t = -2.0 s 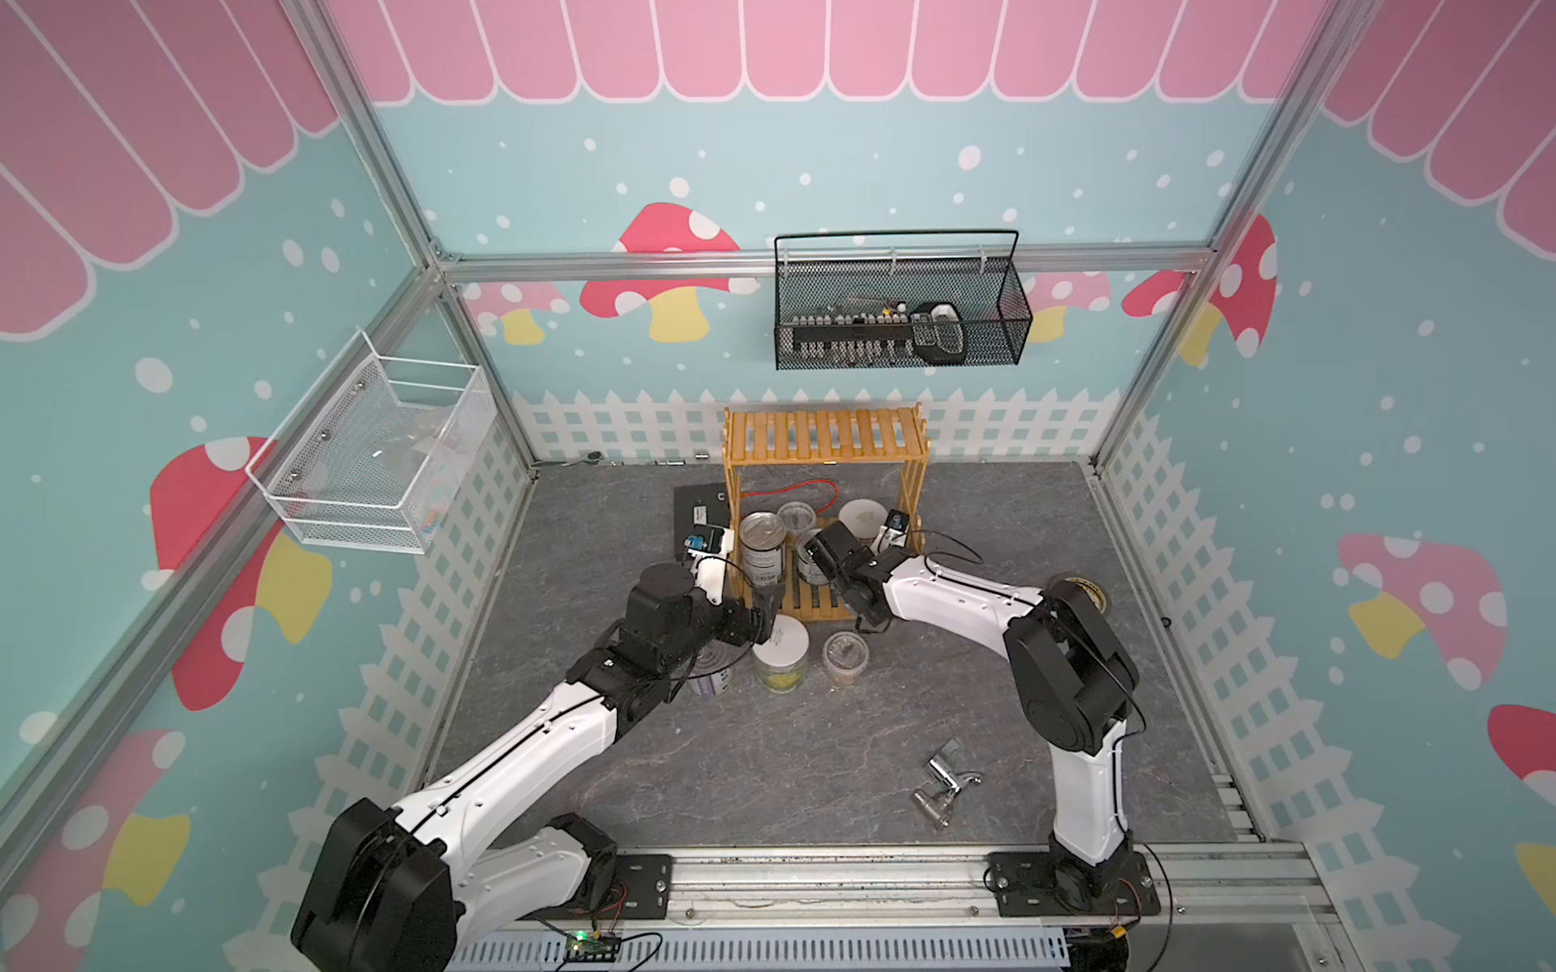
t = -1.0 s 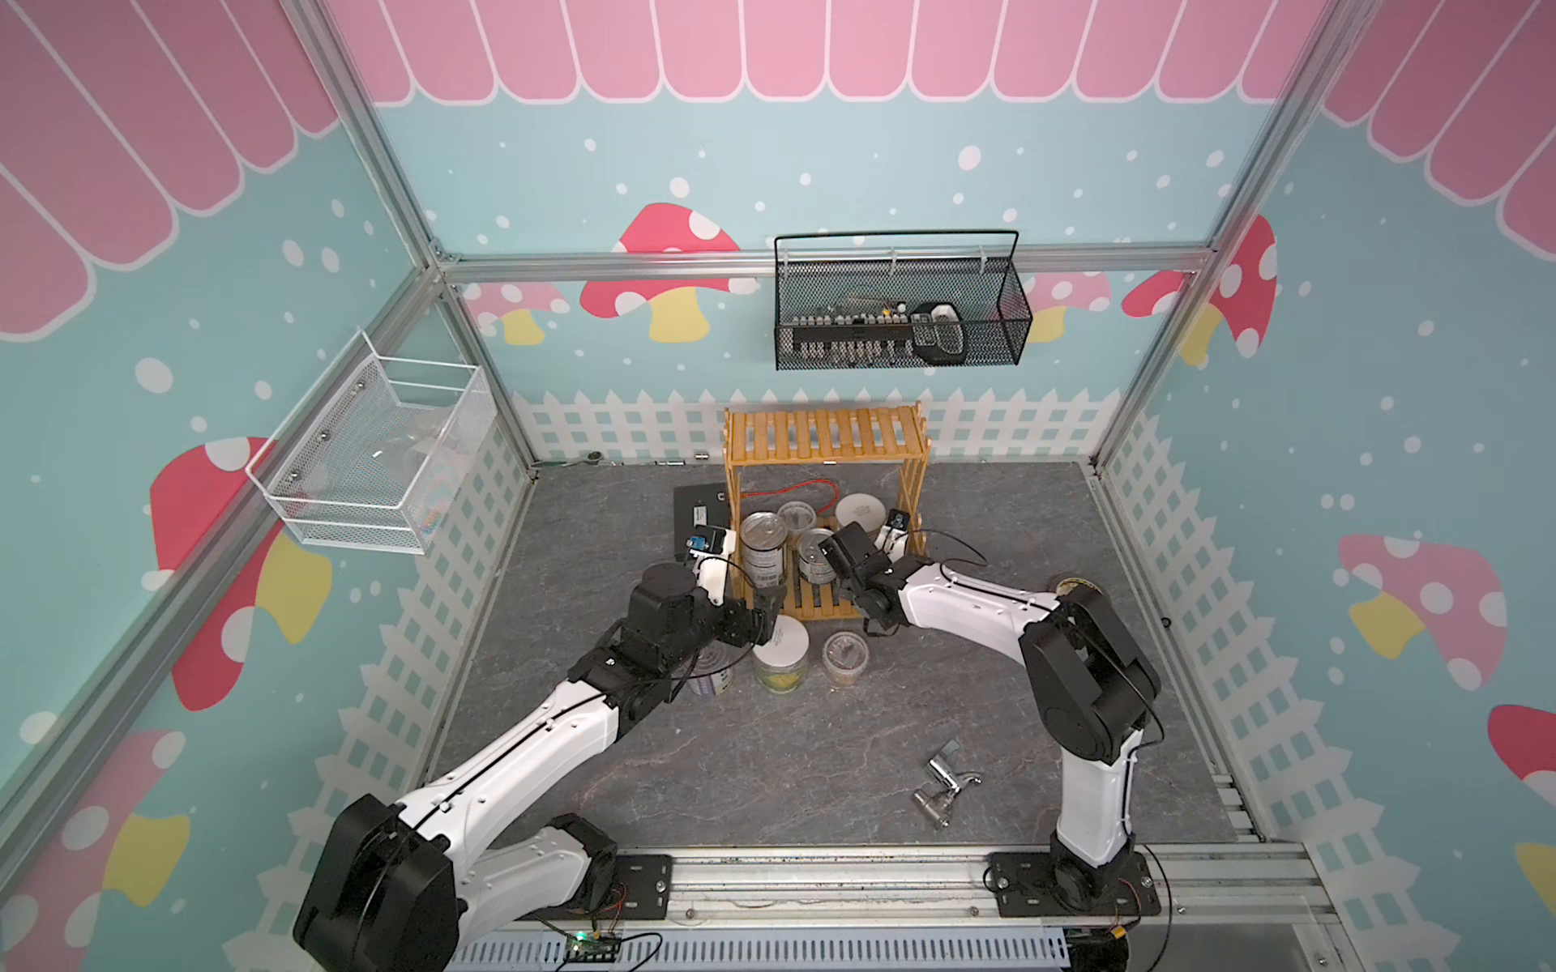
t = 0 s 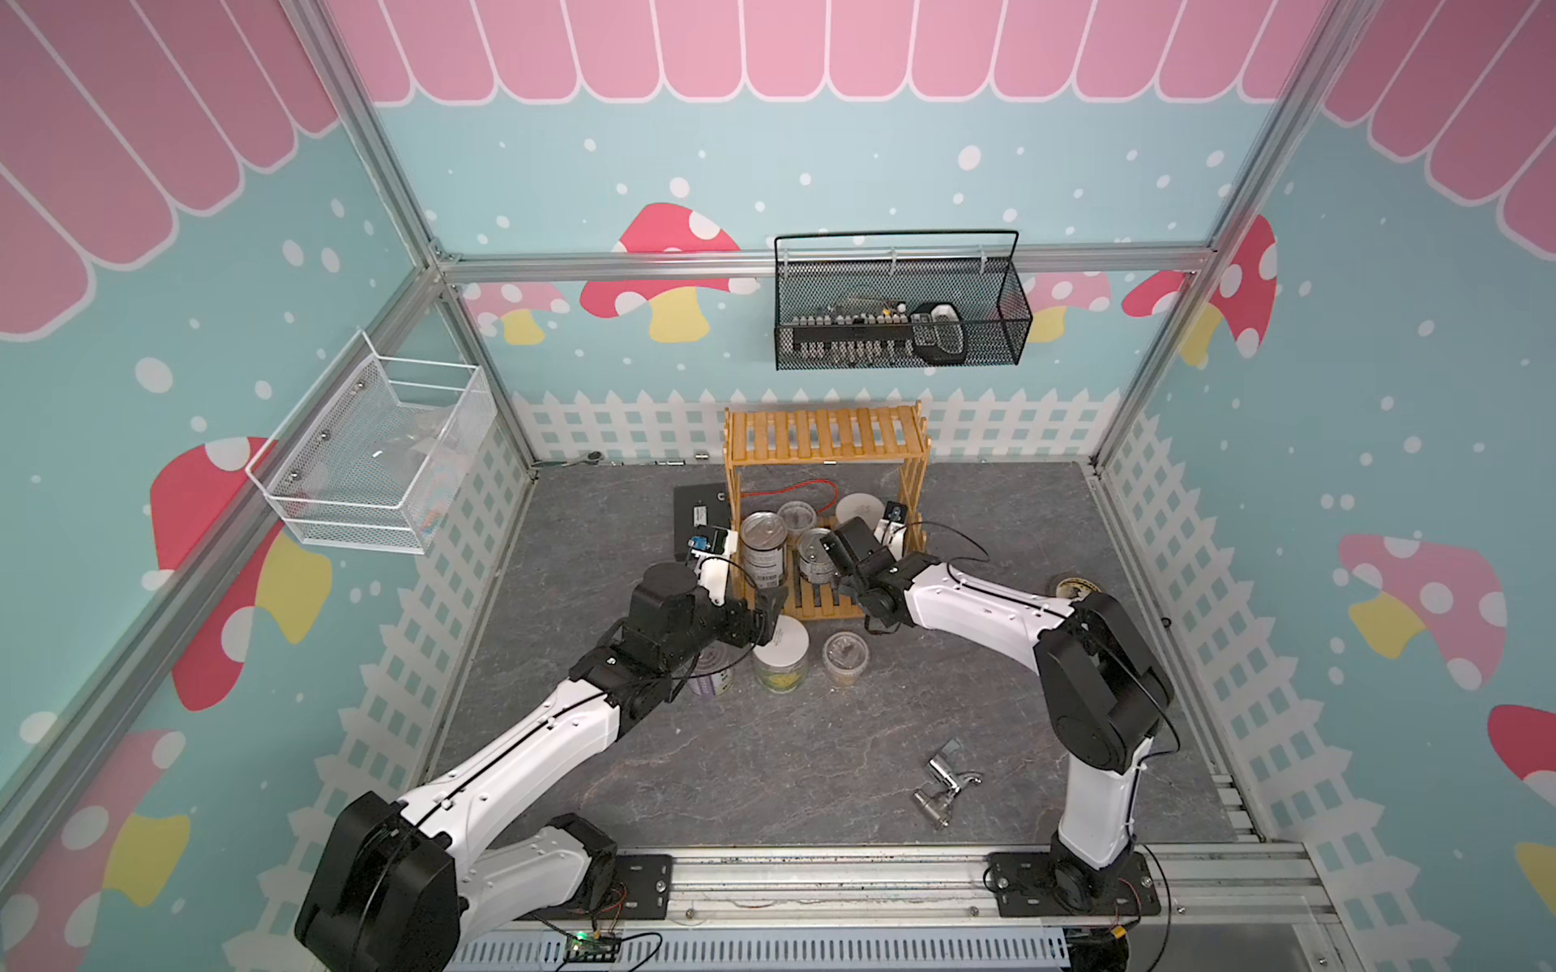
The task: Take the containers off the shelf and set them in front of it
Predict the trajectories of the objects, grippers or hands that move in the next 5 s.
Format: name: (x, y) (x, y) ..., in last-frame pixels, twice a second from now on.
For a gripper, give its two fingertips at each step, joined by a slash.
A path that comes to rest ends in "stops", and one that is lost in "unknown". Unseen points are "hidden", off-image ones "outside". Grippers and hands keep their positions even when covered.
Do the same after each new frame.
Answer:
robot's right gripper: (852, 563)/(901, 578) (857, 562)/(905, 577) (864, 553)/(912, 570) (872, 551)/(912, 565) (873, 556)/(911, 568) (865, 564)/(906, 573) (889, 633)/(933, 635) (882, 649)/(924, 649) (884, 650)/(929, 651) (889, 658)/(942, 659) (880, 635)/(940, 631)

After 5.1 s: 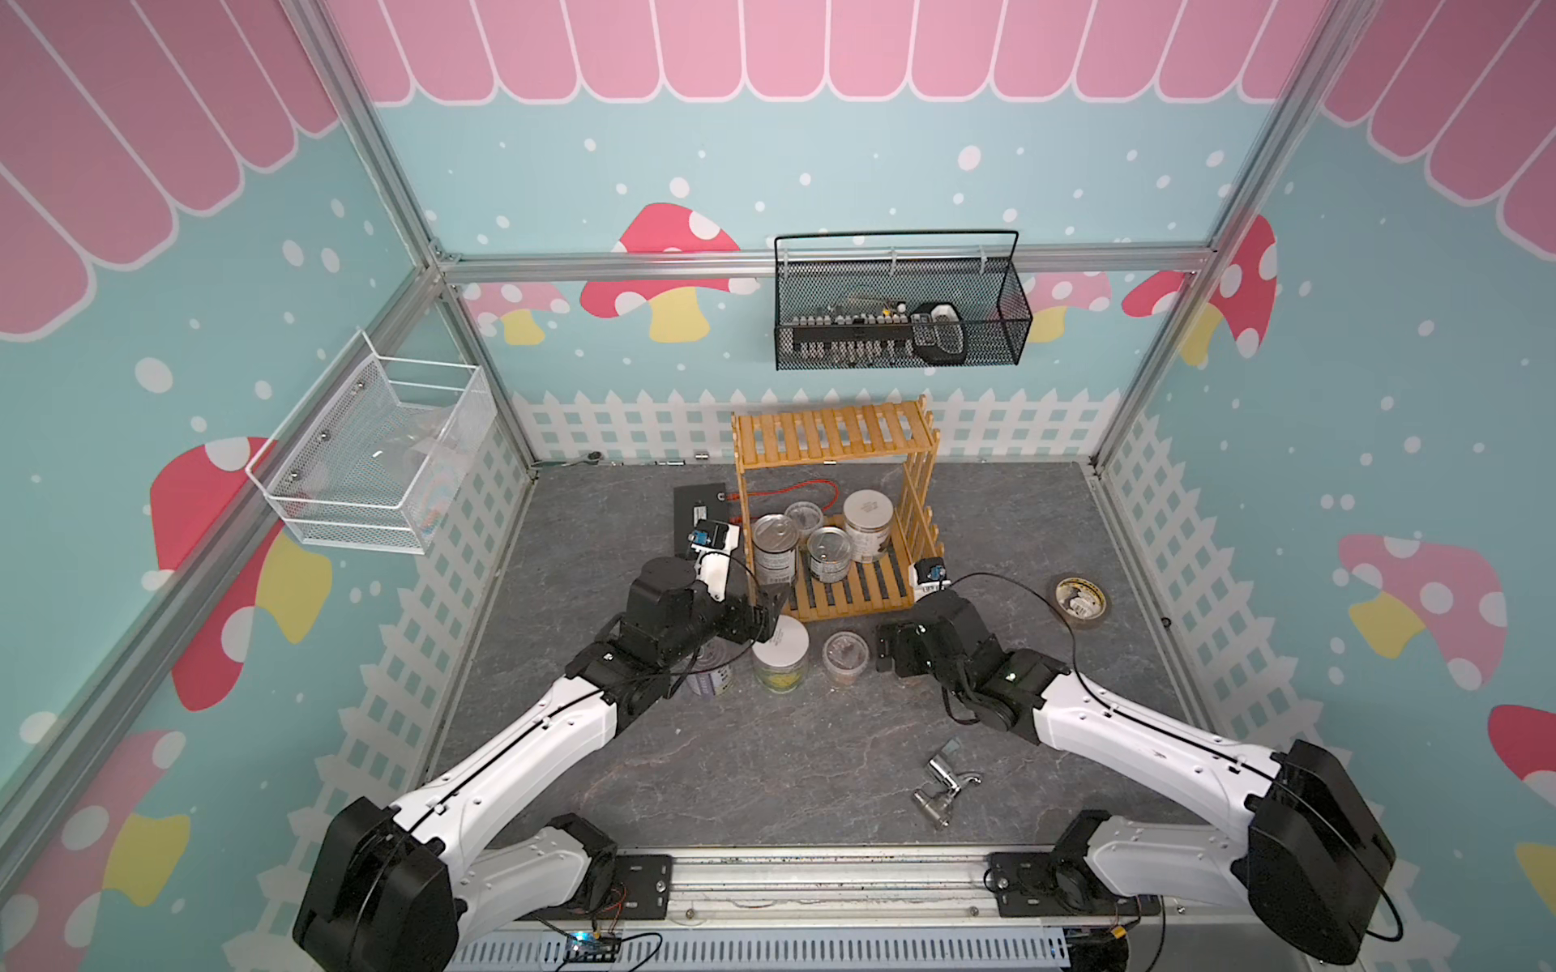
tall silver pull-tab can: (776, 549) (776, 549) (776, 549) (776, 549) (777, 552) (780, 559) (810, 557) (800, 635) (741, 727) (706, 740) (698, 736)
robot's left gripper: (731, 571)/(787, 588) (712, 564)/(771, 577) (695, 566)/(755, 573) (696, 567)/(755, 574) (697, 567)/(757, 575) (701, 568)/(759, 576) (702, 569)/(760, 577) (686, 549)/(745, 553) (695, 537)/(752, 543) stops
robot's right gripper: (872, 628)/(932, 622) (807, 601)/(858, 576) (779, 571)/(818, 531) (762, 564)/(794, 521) (757, 556)/(783, 522) (766, 561)/(789, 529) (793, 560)/(818, 521) (795, 636)/(811, 580) (725, 752)/(730, 697) (691, 753)/(700, 701) (683, 757)/(696, 689)

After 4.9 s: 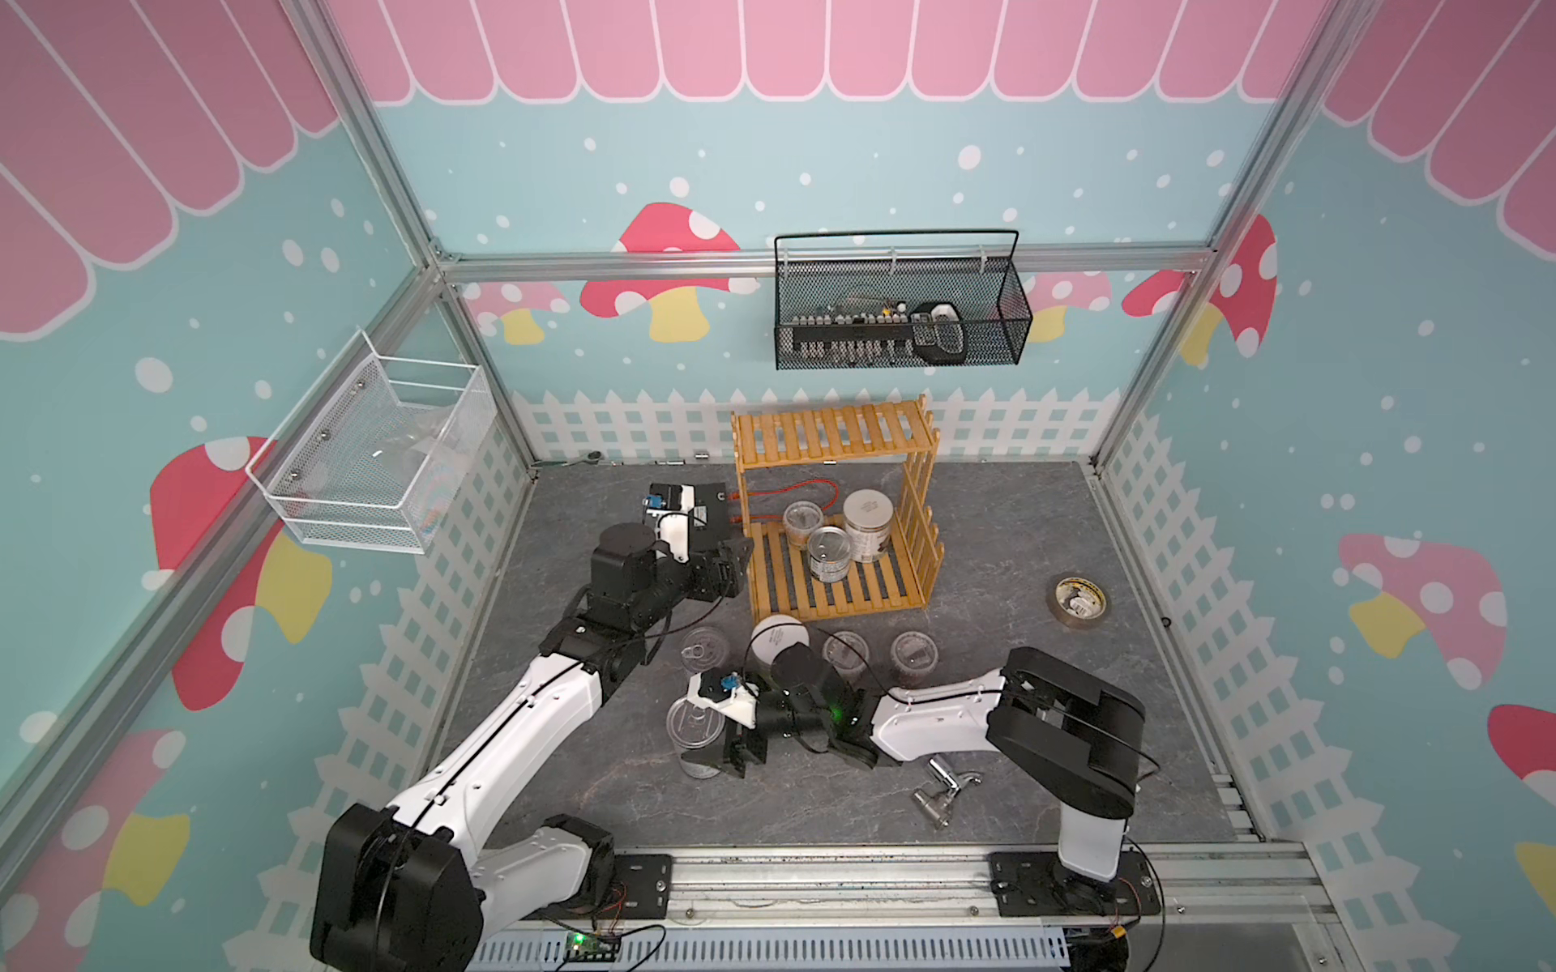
short silver pull-tab can: (829, 554) (829, 554) (829, 554) (829, 554) hidden hidden hidden (833, 577) (811, 642) (789, 708) (780, 736)
robot's right gripper: (683, 756)/(695, 694) (723, 734)/(743, 663) (788, 614)/(837, 580) (800, 563)/(854, 559) (803, 552)/(858, 552) (802, 546)/(853, 546) (812, 552)/(854, 551) (807, 576)/(851, 561) (776, 711)/(806, 665) (767, 752)/(791, 706) (764, 761)/(790, 713)

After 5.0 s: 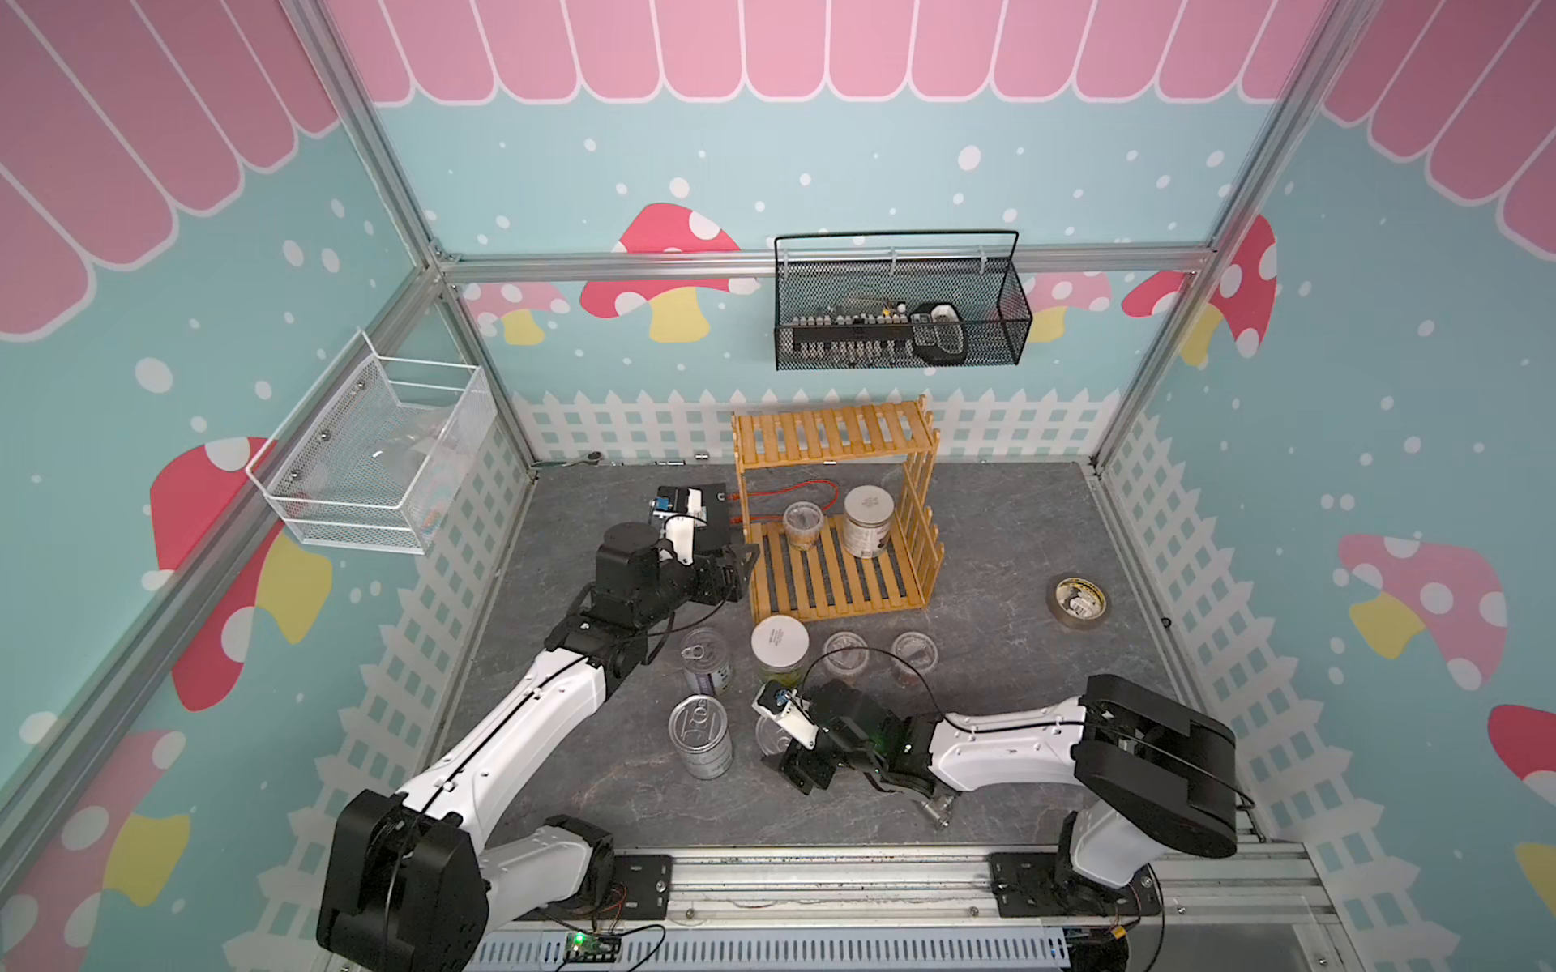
small clear tub with tan contents: (802, 522) (802, 522) (802, 522) (802, 522) hidden hidden hidden hidden (827, 581) (844, 657) (860, 722)
robot's right gripper: (764, 761)/(790, 713) (766, 743)/(801, 685) (795, 601)/(846, 570) (783, 552)/(833, 535) (778, 526)/(829, 517) (782, 520)/(829, 514) (785, 514)/(821, 509) (789, 537)/(825, 527) (792, 559)/(827, 540) (813, 662)/(844, 628) (838, 742)/(865, 708)

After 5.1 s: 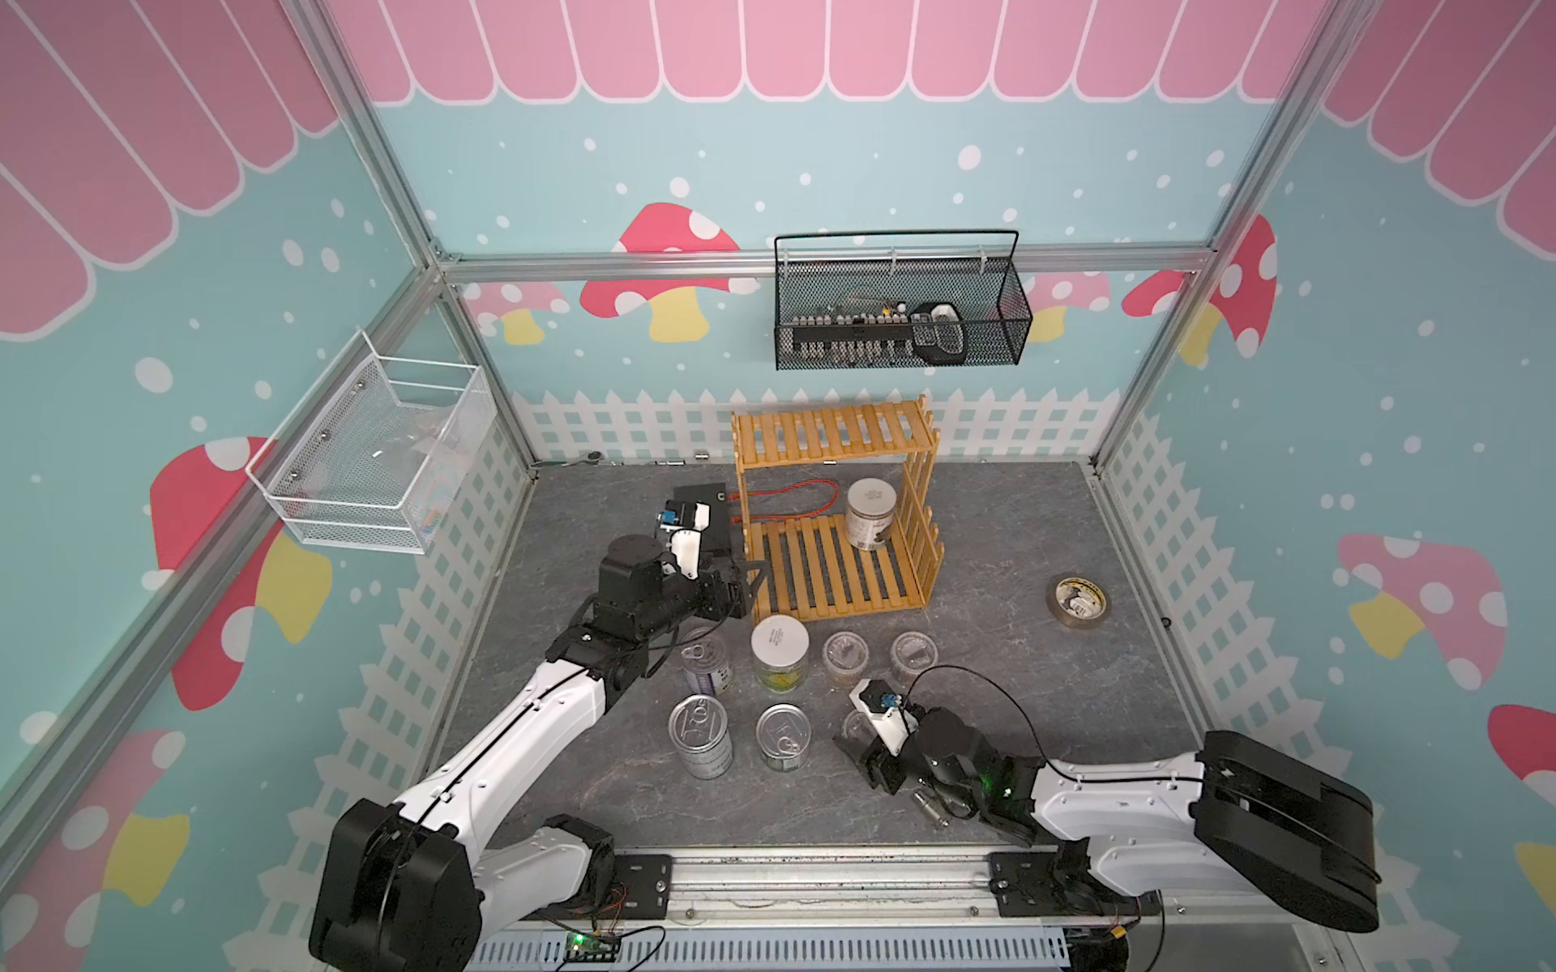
tall white-lidded container: (870, 510) (870, 510) (870, 510) (870, 510) (870, 510) (870, 510) (870, 510) (869, 508) (868, 520) (866, 551) (871, 614)
robot's right gripper: (835, 741)/(863, 707) (827, 733)/(859, 698) (820, 729)/(863, 686) (834, 617)/(894, 598) (840, 548)/(898, 547) (842, 523)/(897, 525) (842, 503)/(895, 508) (845, 498)/(894, 501) (846, 505)/(892, 505) (840, 541)/(890, 530) (843, 616)/(894, 589)

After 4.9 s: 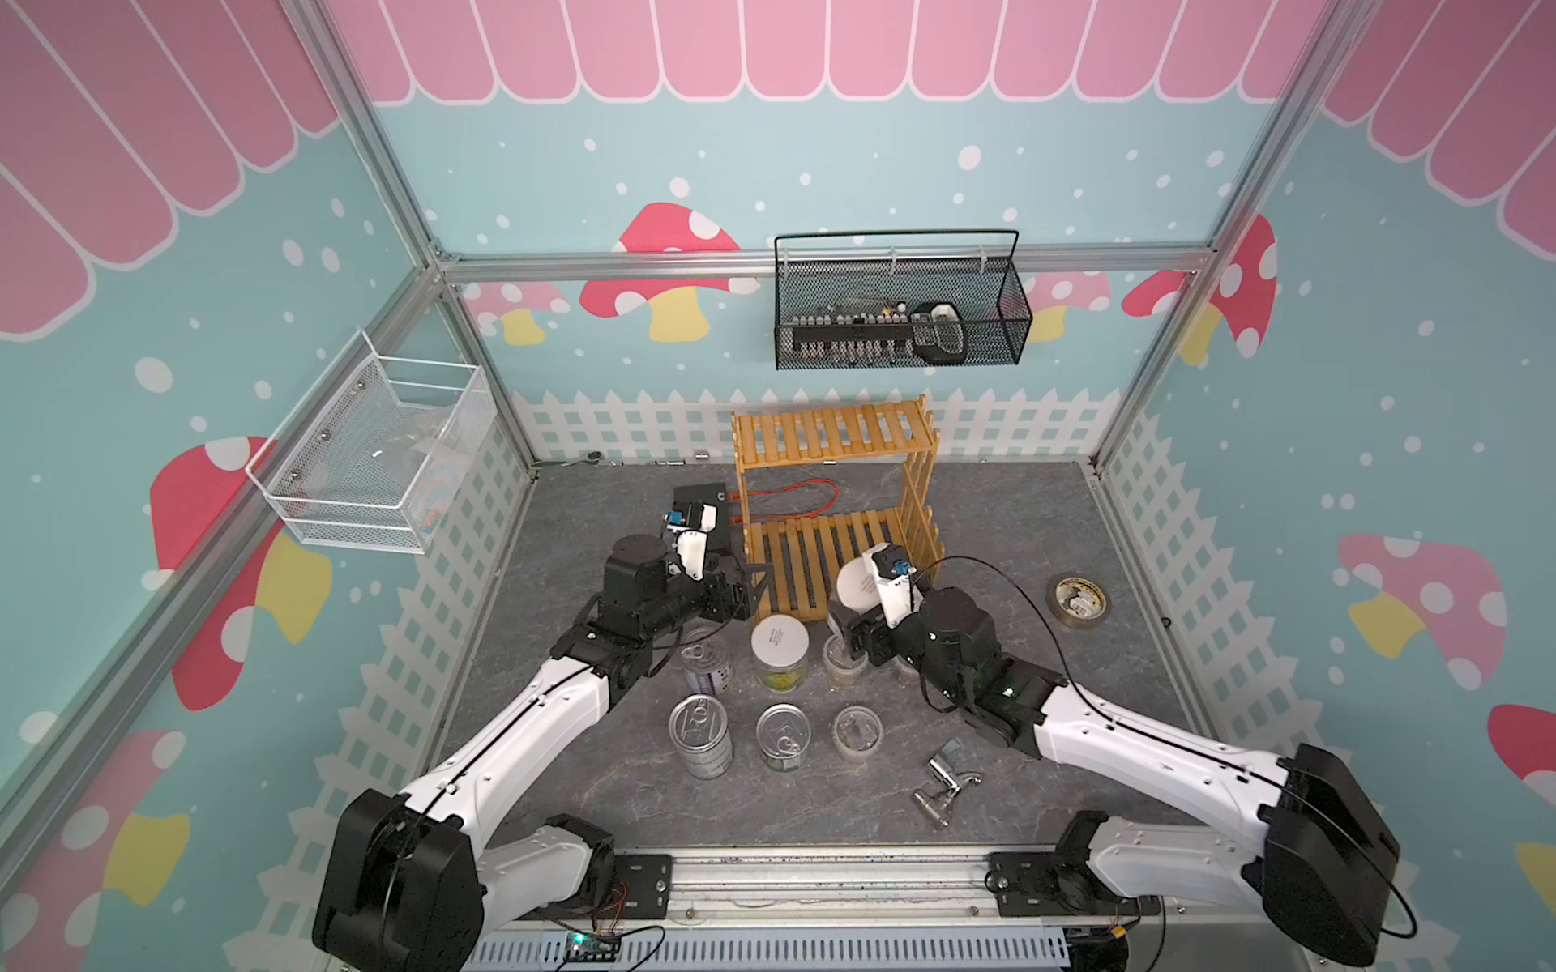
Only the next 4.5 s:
tall white-lidded container: (861, 598) (914, 678) (929, 710) (920, 702) (922, 706) (927, 713) stops
robot's left gripper: (720, 559)/(772, 570) (732, 573)/(783, 587) (743, 588)/(793, 604) (744, 590)/(794, 606) (745, 592)/(796, 607) (746, 592)/(797, 608) (746, 594)/(796, 609) (741, 589)/(793, 605) (639, 585)/(701, 578) (587, 587)/(647, 574)
robot's right gripper: (831, 603)/(881, 575) (886, 683)/(940, 662) (900, 714)/(953, 697) (887, 702)/(939, 684) (888, 709)/(940, 690) (894, 714)/(946, 698) (896, 717)/(953, 700) (896, 689)/(958, 672) (979, 591)/(1048, 594) (1014, 586)/(1076, 596)

